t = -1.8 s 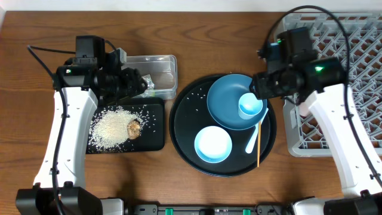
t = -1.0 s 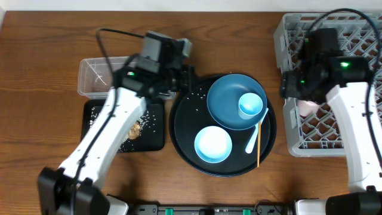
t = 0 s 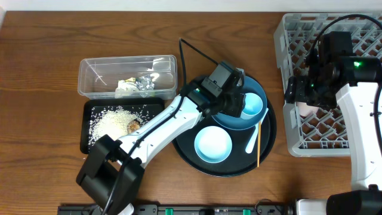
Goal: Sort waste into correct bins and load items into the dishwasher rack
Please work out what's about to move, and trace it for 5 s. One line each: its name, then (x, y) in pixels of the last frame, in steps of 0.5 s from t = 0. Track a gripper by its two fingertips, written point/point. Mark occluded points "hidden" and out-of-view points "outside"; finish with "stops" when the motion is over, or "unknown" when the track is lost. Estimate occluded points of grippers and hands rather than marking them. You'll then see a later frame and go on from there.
light blue cup: (250, 106) (250, 106) (243, 94) (230, 74) (218, 55) (218, 58) (229, 69) stops
robot's left gripper: (229, 101)/(244, 105) (233, 99)/(244, 100) (238, 103)/(247, 105) (242, 103)/(243, 103) (214, 61)/(215, 61) (199, 60)/(199, 59) (219, 70)/(219, 70) (220, 68)/(220, 68) stops
robot's right gripper: (287, 97)/(312, 101) (287, 97)/(312, 101) (287, 97)/(311, 101) (287, 99)/(312, 103) (268, 93)/(289, 93) (250, 89)/(255, 75) (252, 89)/(253, 68) (243, 93)/(242, 69) (239, 91)/(237, 70) (239, 89)/(236, 70) (239, 87)/(237, 71)

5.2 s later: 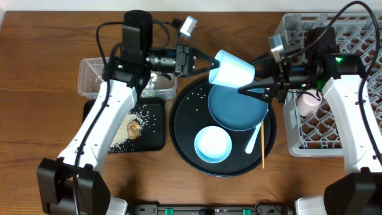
light blue cup: (232, 69) (252, 62) (294, 56) (322, 74) (315, 71) (308, 67) (304, 70) stops
robot's left gripper: (216, 64)/(218, 62) (182, 50)/(183, 47) (164, 77)/(168, 74) (152, 98)/(155, 96) (149, 106)/(153, 104) (150, 110)/(154, 108) (149, 111)/(153, 109) (149, 113)/(153, 111) (142, 103)/(147, 102) (129, 107)/(135, 106) (117, 122)/(149, 115)
robot's right gripper: (239, 86)/(237, 71) (256, 77)/(260, 67) (297, 70)/(313, 72) (321, 86)/(339, 92) (309, 73)/(325, 77) (299, 71)/(313, 75) (298, 71)/(313, 74) (295, 67)/(317, 72) (300, 69)/(324, 74) (265, 81)/(283, 80) (241, 89)/(259, 85)

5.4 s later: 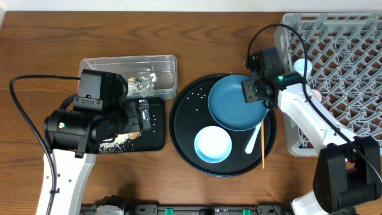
dark blue plate: (238, 103) (238, 103) (238, 103) (237, 103) (233, 104) (254, 90) (282, 73) (343, 69) (376, 64) hidden (372, 50)
robot's right gripper: (245, 91)/(261, 88) (252, 97)/(267, 94) (252, 99)/(266, 97) (256, 101)/(263, 100) (259, 99)/(259, 99) (258, 91)/(258, 91) (293, 70)/(293, 70) outside outside outside outside

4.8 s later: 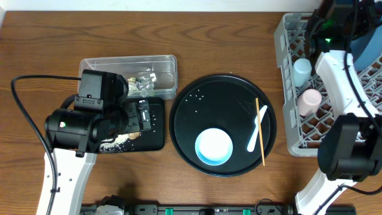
dark blue plate: (366, 41) (377, 62) (377, 70) (370, 66) (363, 64) (359, 64) (359, 64) (359, 64) hidden hidden hidden
robot's right gripper: outside outside outside outside (355, 36)/(377, 24) (341, 22)/(362, 15) outside outside outside outside outside

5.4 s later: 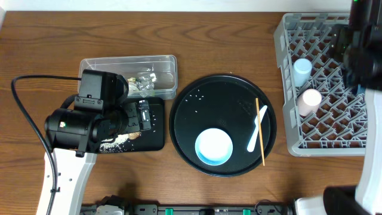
dark blue plate: (359, 64) (359, 64) (359, 64) (349, 67) (339, 70) stops
light blue bowl: (214, 146) (214, 146) (214, 146) (214, 146) (214, 146) (214, 146) (214, 146) (214, 146) (214, 146) (220, 128) (227, 110)
robot's right gripper: (348, 42)/outside (361, 54)/outside (352, 55)/(378, 62) (339, 63)/(363, 68) (313, 63)/(334, 68) (289, 55)/(310, 55) (224, 95)/(238, 88) (203, 114)/(216, 106) (213, 136)/(225, 129) (222, 140)/(223, 139) (251, 103)/(251, 103)

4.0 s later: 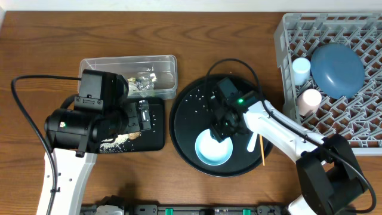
light blue bowl: (214, 146) (220, 128) (227, 110) hidden hidden hidden hidden hidden hidden hidden hidden
robot's right gripper: (213, 136)/(225, 129) (222, 140)/(223, 139) (251, 103)/(251, 103) outside outside outside outside outside outside outside outside

